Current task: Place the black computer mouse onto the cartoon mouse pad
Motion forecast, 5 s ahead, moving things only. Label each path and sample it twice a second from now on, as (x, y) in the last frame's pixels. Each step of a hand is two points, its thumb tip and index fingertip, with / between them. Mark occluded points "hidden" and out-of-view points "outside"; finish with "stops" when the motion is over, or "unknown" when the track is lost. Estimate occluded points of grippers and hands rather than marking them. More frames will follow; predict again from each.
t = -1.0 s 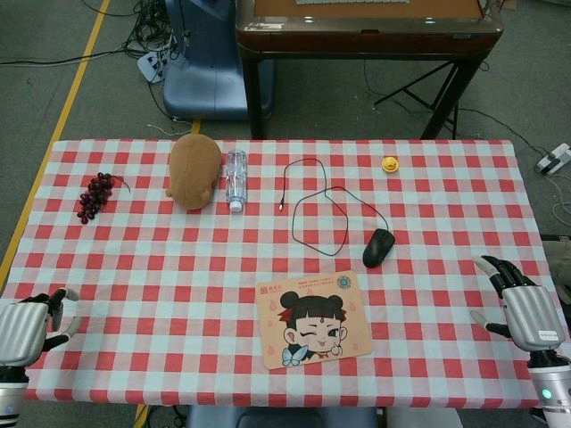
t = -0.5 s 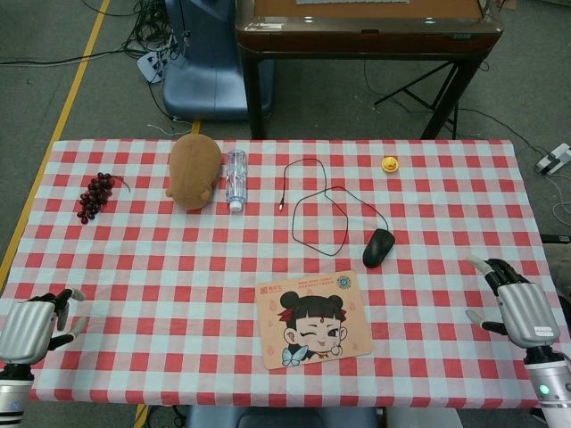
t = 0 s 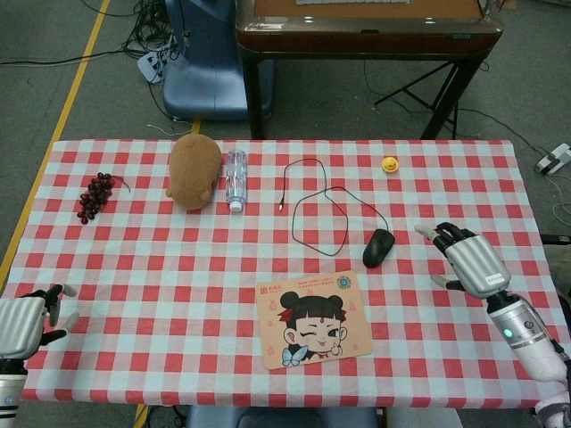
black wired computer mouse: (378, 248) (378, 248) (378, 248) (378, 248) (378, 248) (379, 248) (376, 248) (363, 254) (346, 274) (327, 295) (316, 307)
left robot hand: (77, 314)/(75, 294) (74, 312)/(72, 292) (74, 311)/(72, 292) (74, 310)/(71, 291) (73, 309)/(71, 291) (72, 309)/(70, 291) (69, 309)/(66, 290) (65, 308)/(62, 289) (57, 306)/(54, 288) (51, 305)/(47, 287) (50, 305)/(46, 287)
right robot hand: (432, 276)/(416, 227) (410, 255)/(388, 219) (403, 248)/(380, 216) (398, 250)/(376, 221) (392, 256)/(370, 230) (388, 259)/(366, 235) (384, 259)/(364, 235) (373, 264)/(351, 242) (352, 284)/(330, 265) (332, 311)/(311, 294) (320, 327)/(301, 314)

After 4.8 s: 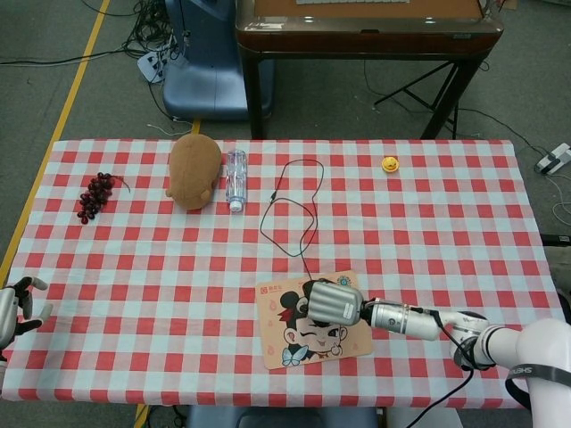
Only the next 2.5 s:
black wired computer mouse: (317, 304) (314, 312) (314, 317) stops
left robot hand: (51, 305)/(46, 287) (50, 306)/(46, 288) (49, 306)/(46, 288) (52, 306)/(49, 288) (65, 309)/(62, 291) (82, 316)/(80, 297)
right robot hand: (321, 324)/(302, 309) (319, 333)/(299, 320) (317, 339)/(297, 327) (329, 328)/(309, 313) (379, 297)/(363, 273) (443, 294)/(436, 259)

